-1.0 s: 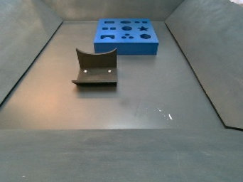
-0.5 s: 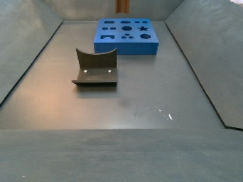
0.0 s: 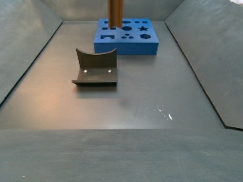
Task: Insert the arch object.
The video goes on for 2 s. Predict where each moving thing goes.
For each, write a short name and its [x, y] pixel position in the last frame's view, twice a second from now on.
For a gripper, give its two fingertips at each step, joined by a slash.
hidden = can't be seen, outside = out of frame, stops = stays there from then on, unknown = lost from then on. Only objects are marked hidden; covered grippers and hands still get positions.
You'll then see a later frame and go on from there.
brown arch peg: [115, 13] [110, 16] [104, 18] [107, 19] [109, 20]
robot gripper: outside outside [96, 11]/[111, 11] [98, 12]/[114, 12] [101, 13]/[118, 13]

